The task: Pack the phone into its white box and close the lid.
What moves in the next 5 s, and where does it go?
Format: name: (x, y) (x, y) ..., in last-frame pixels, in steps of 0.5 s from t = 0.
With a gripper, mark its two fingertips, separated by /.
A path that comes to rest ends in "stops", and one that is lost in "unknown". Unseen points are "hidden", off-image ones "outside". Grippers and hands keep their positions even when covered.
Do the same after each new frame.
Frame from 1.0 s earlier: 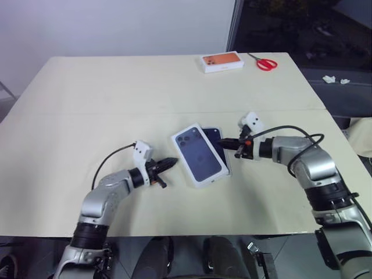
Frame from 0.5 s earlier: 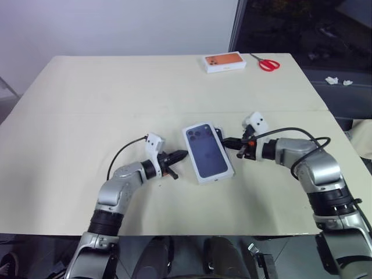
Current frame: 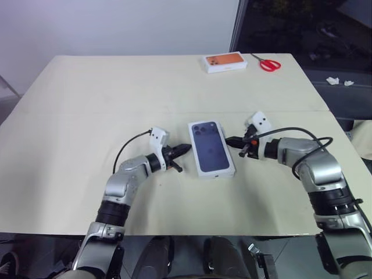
left gripper: (192, 145)/(191, 147) (198, 146)/(197, 149) (195, 149)/(195, 151) (194, 146)/(194, 148) (196, 144)/(195, 146) (189, 144)/(189, 146) (190, 148)/(190, 150) (190, 148)/(190, 150) (190, 148)/(190, 149) (201, 139)/(200, 141) (208, 137)/(207, 139)
right gripper: (224, 139)/(225, 141) (231, 144)/(232, 146) (228, 143)/(229, 145) (227, 142)/(228, 144) (229, 142)/(230, 145) (230, 138)/(230, 139) (226, 161)/(226, 164) (219, 174)/(220, 176) (215, 176)/(216, 178) (215, 153)/(215, 155) (215, 141)/(216, 144)

